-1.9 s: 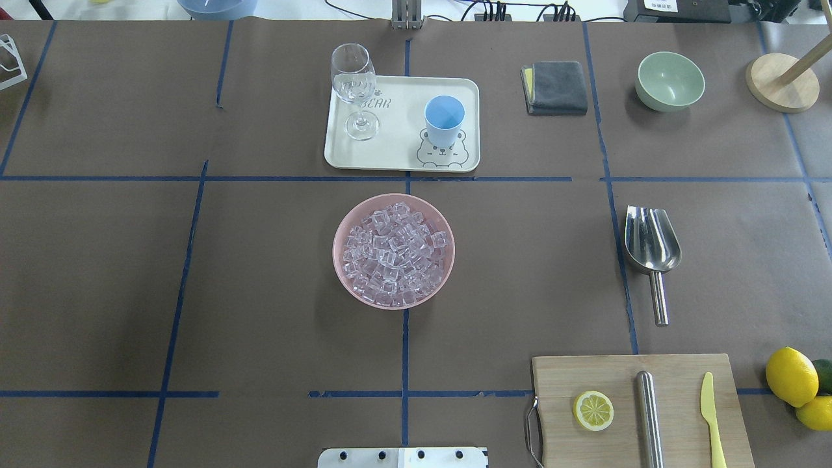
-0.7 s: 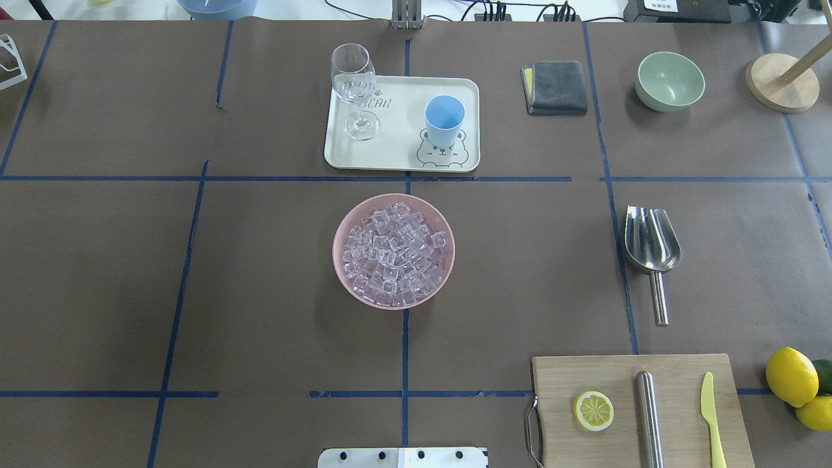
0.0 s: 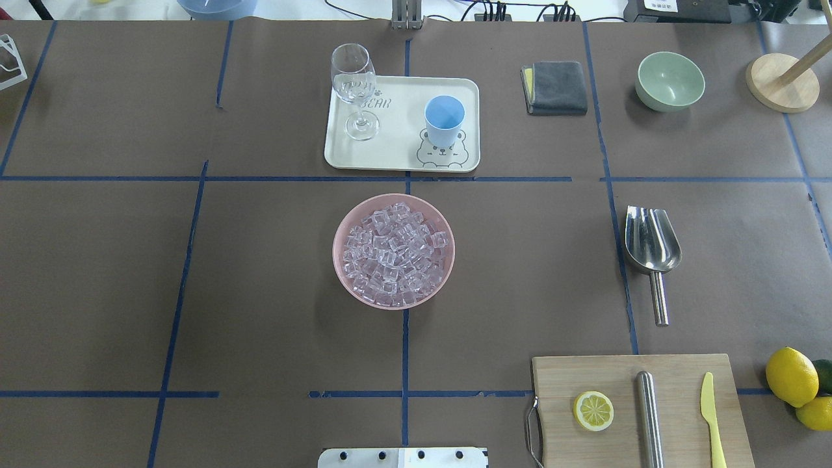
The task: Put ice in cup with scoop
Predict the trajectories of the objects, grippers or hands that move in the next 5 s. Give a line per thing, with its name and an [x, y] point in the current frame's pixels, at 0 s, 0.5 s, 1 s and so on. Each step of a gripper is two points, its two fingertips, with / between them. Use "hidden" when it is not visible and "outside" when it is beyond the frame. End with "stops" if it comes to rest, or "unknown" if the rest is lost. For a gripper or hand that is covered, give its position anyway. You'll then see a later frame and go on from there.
metal ice scoop: [653, 250] [653, 250] [653, 250] [653, 250] [653, 250] [653, 250] [653, 250] [653, 250] [641, 248] [637, 236] [612, 220]
robot's left gripper: outside [91, 107]/[107, 149] [240, 183]/[243, 228] [296, 206]/[294, 253] [310, 207]/[307, 254] [309, 208]/[307, 255] [309, 208]/[307, 255] [310, 207]/[308, 254] [310, 207]/[308, 254] [310, 207]/[308, 254] [316, 221]/[315, 267]
robot's right gripper: outside [797, 168]/outside [785, 168]/[830, 157] [750, 181]/[793, 171] [686, 218]/[734, 214] [630, 284]/[680, 281] [643, 307]/[686, 305] [637, 311]/[672, 309] [644, 315]/[660, 314] [646, 307]/[657, 306] [640, 290]/[652, 287]

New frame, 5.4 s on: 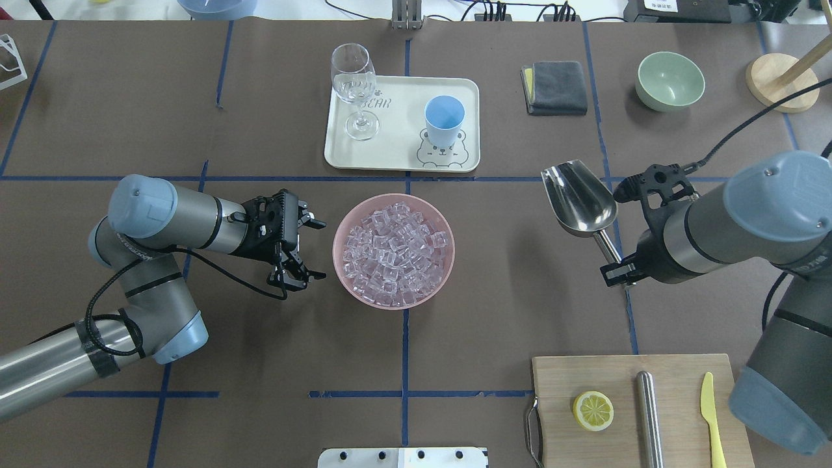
metal ice scoop: [585, 208] [532, 225] [480, 241] [461, 254] [451, 267] [442, 279] hidden hidden hidden [400, 264] [401, 253]
robot's left gripper: [324, 227]/[323, 274] [338, 231]/[336, 278] [339, 233]/[337, 280] stops
robot's right gripper: [607, 279]/[619, 275] [550, 279]/[563, 272] [525, 310]/[537, 301] [535, 334]/[546, 323] [531, 331]/[541, 319] [524, 332]/[534, 320] [501, 333]/[511, 320] [483, 330]/[491, 317] [474, 319]/[482, 308] [474, 314]/[482, 303] [472, 310]/[480, 299]

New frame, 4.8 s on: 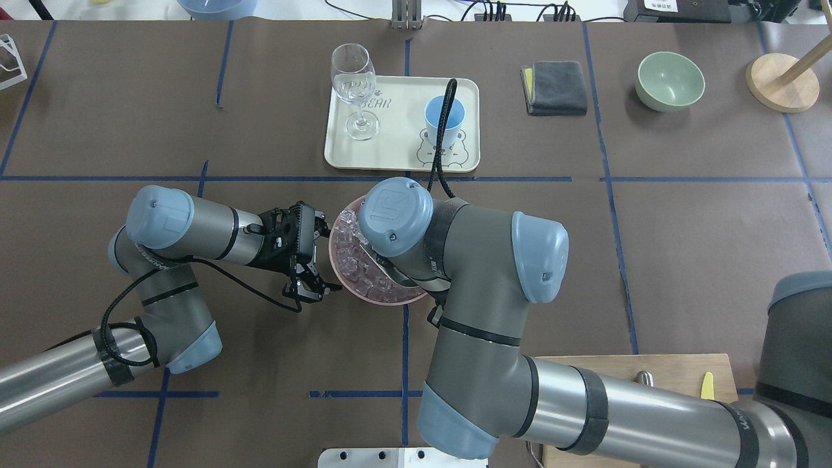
metal ice scoop: [400, 257] [402, 246] [415, 203] [431, 156] [443, 117] hidden hidden [504, 110] [497, 107] stops
robot's right gripper: [474, 311]/[481, 300] [473, 303]/[480, 293] [487, 279]/[496, 269] [502, 240]/[513, 231] [504, 189]/[515, 181] [535, 174]/[545, 165] [566, 157]/[575, 146] [582, 142]/[589, 130] [581, 129]/[588, 116] stops

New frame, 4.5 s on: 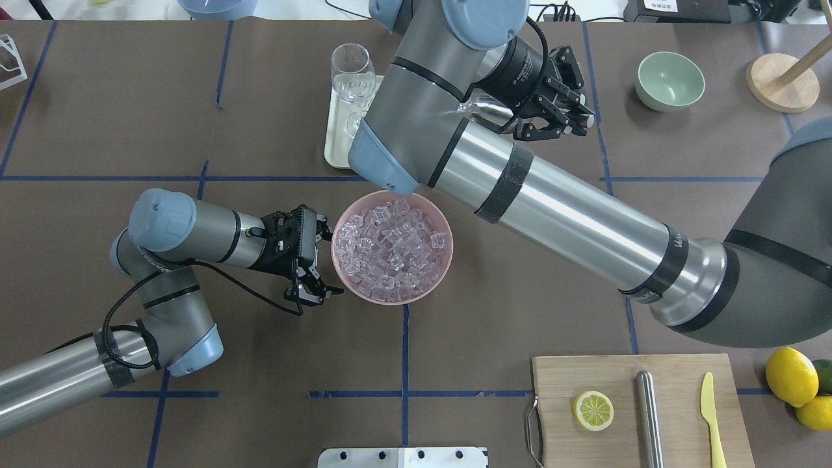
metal ice scoop: [495, 112] [495, 111] [494, 108] [493, 103] hidden [573, 98] [636, 134] [663, 186] [670, 218] [674, 245] [669, 251]
robot's right gripper: [583, 133]/[589, 120] [582, 133]/[588, 120] [581, 133]/[587, 119] [578, 127]/[585, 114] [603, 137]/[611, 125] [645, 175]/[657, 166] [668, 225]/[683, 220] [676, 274]/[691, 274] [685, 300]/[699, 301] [677, 327]/[690, 328] [665, 332]/[677, 333]

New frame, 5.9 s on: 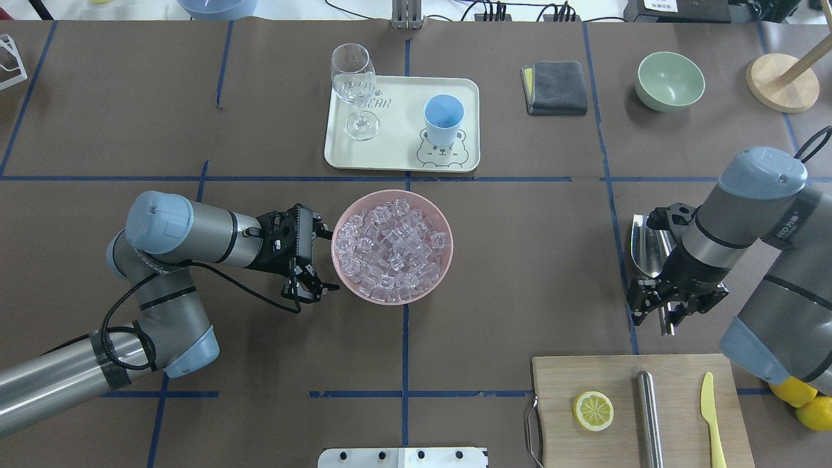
robot's left gripper: [338, 239]/[337, 285] [335, 236]/[334, 282] [299, 215]/[301, 260] [249, 177]/[254, 221] [238, 149]/[248, 192] [225, 107]/[239, 152] [119, 57]/[136, 106] outside outside outside outside
robot's right gripper: [637, 321]/[668, 322] [642, 246]/[693, 246] [744, 187]/[797, 179] outside outside outside stops

